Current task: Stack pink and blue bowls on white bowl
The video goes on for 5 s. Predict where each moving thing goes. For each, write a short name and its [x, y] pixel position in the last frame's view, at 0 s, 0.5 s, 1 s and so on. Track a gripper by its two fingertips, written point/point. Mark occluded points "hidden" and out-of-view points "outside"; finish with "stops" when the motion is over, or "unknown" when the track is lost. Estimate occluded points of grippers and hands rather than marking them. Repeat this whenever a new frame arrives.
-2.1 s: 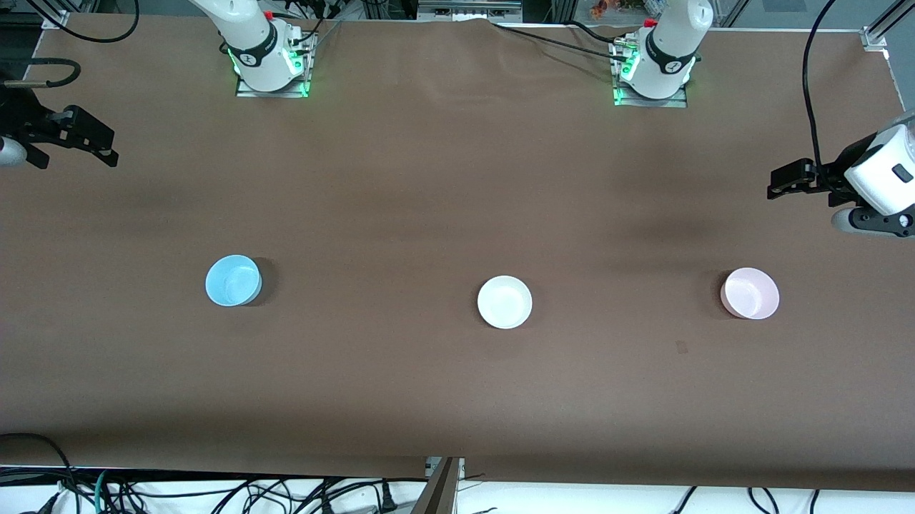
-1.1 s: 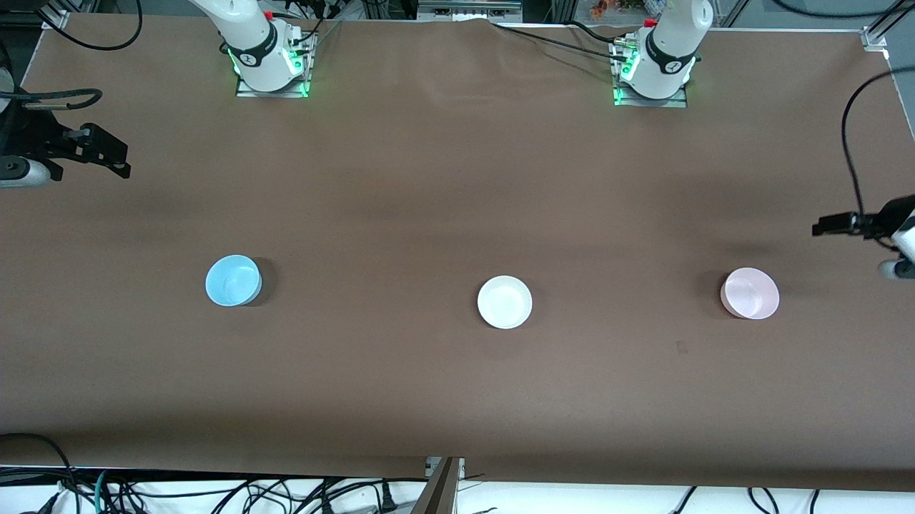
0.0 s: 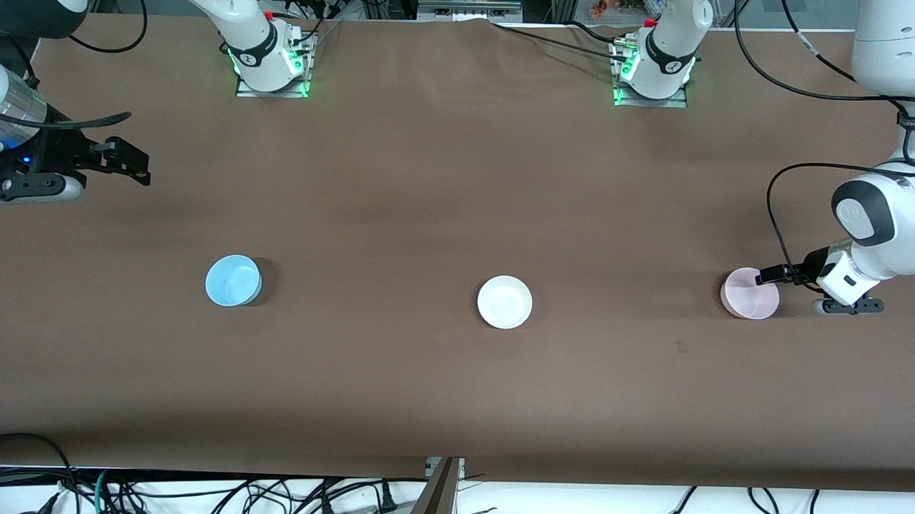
pink bowl: [749, 293] [749, 293] [735, 295] [721, 298] [636, 298] [552, 290] [519, 288] [505, 288] stops
robot's left gripper: [759, 281]/[794, 281] [754, 289]/[786, 288] [763, 290]/[770, 290] [754, 296]/[755, 296] [652, 297]/[653, 297] [564, 290]/[565, 290] [537, 292]/[538, 292] [526, 290]/[527, 291] [526, 291]/[527, 291] [528, 293]/[529, 293] [525, 300]/[536, 301]
robot's right gripper: [87, 183]/[145, 180] [91, 189]/[149, 186] [92, 189]/[150, 186] [95, 194]/[152, 191] [133, 250]/[180, 248] [167, 288]/[204, 288] [181, 288]/[212, 288] [190, 285]/[219, 285] [200, 281]/[220, 282] [210, 280]/[212, 280] [208, 281]/[209, 281]

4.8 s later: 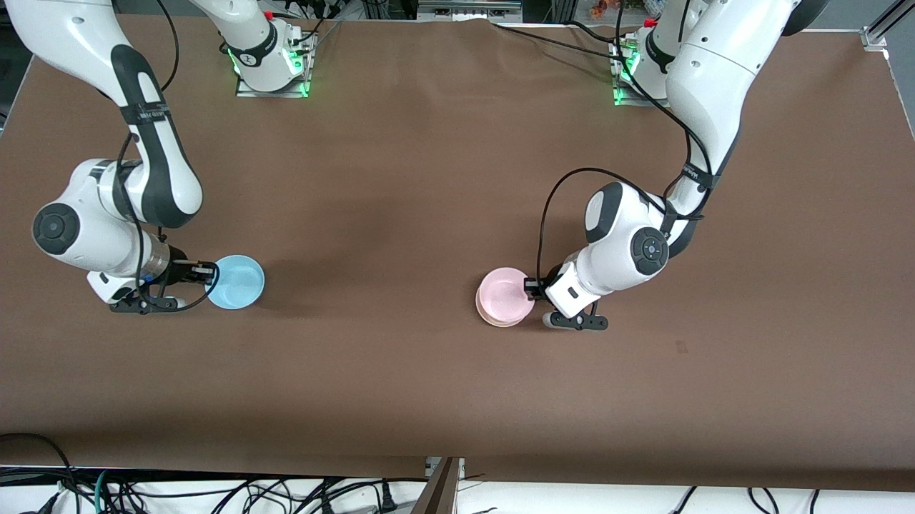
blue bowl: [234, 281] [266, 283] [297, 284] [312, 284] [322, 283] [373, 278] [445, 280] [482, 284] [493, 285] [503, 287] [506, 292]
robot's left gripper: [529, 296]/[531, 296] [524, 304]/[551, 306] [607, 317]/[643, 313] [703, 314]/[743, 305] [753, 306]/[798, 304] [812, 260]/[868, 256] [834, 219]/[896, 216] [827, 224]/[887, 221] stops
robot's right gripper: [206, 280]/[207, 280] [228, 285]/[229, 285] [274, 284]/[275, 284] [272, 284]/[274, 284] [286, 282]/[287, 282] [339, 270]/[340, 271] [427, 265]/[428, 265] [485, 267]/[486, 267] [487, 268]/[488, 268] [480, 275]/[481, 275] [485, 280]/[486, 280]

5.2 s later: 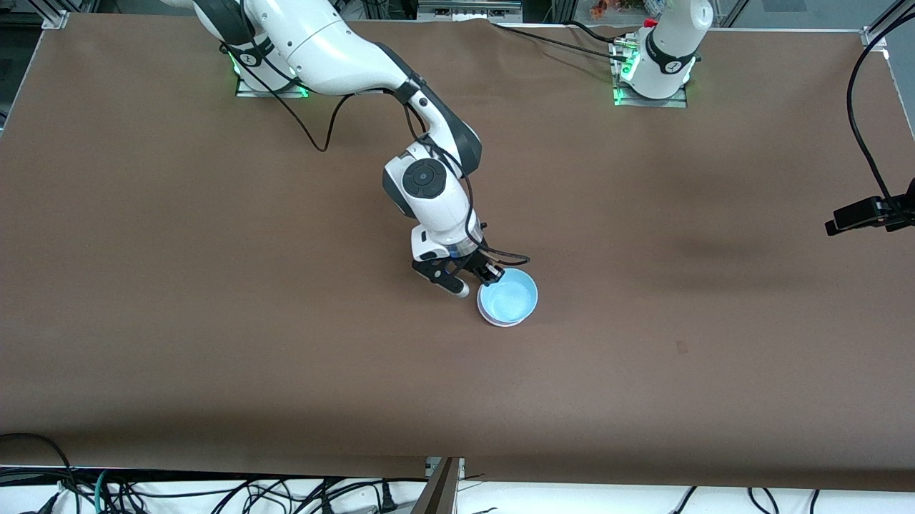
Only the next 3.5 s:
robot's right gripper: [486, 282]/[487, 283] [484, 285]/[485, 285] [481, 285]/[485, 288] [467, 281]/[489, 293] [380, 276]/[421, 293] [272, 242]/[320, 254] [113, 153]/[166, 158] [108, 146]/[161, 149]

